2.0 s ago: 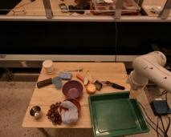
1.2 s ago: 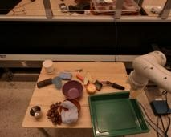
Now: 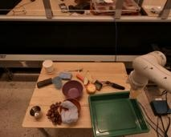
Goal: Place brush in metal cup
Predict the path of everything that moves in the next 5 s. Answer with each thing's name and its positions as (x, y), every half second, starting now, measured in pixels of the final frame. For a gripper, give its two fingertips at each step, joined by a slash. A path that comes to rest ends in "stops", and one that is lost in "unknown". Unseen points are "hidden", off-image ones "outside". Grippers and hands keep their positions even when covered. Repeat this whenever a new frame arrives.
robot's right gripper: (130, 97)/(126, 81) (130, 97)/(126, 81) (124, 89)/(121, 74) (107, 76)/(105, 62) (105, 78)/(104, 66) (107, 80)/(106, 69) (108, 84)/(107, 73) (107, 86)/(106, 75) (106, 86)/(105, 76) (107, 88)/(106, 77) (107, 89)/(106, 79)

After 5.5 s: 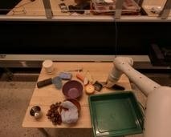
black-handled brush: (109, 86) (107, 80) (105, 73) (102, 68) (100, 69) (97, 70) (96, 70) (96, 68) (95, 68) (89, 71) (80, 75)
pale yellow banana: (89, 78) (88, 77) (88, 77) (86, 77) (85, 78) (83, 80) stops
robot's right gripper: (106, 85)/(106, 83) (106, 84)/(106, 83) (104, 75)/(104, 74) (99, 65)/(99, 65) (96, 73)/(96, 72) (94, 72)/(94, 71) (94, 67)/(94, 66) (93, 66)/(92, 65) (93, 66)/(92, 65) (92, 66)/(92, 65) (83, 70)/(83, 68)

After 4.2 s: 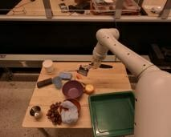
black-handled brush: (94, 68) (85, 73) (76, 77) (67, 81) (58, 84) (54, 84) (54, 84) (48, 83) (44, 86) (42, 91) (40, 95)
robot's right gripper: (93, 66)/(92, 65) (89, 66)/(88, 66) (78, 72)/(78, 70) (66, 78)/(65, 77) (57, 79)/(57, 78) (53, 80)/(52, 79) (53, 80)/(52, 79) (46, 78)/(45, 77) (42, 81)/(41, 80) (39, 86)/(38, 85) (37, 91)/(36, 90)

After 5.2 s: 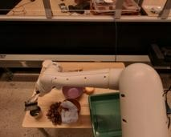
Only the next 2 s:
black-handled brush: (39, 97) (40, 99) stops
robot's right gripper: (38, 92)/(37, 91) (38, 95)/(37, 94) (38, 96)/(38, 95) stops

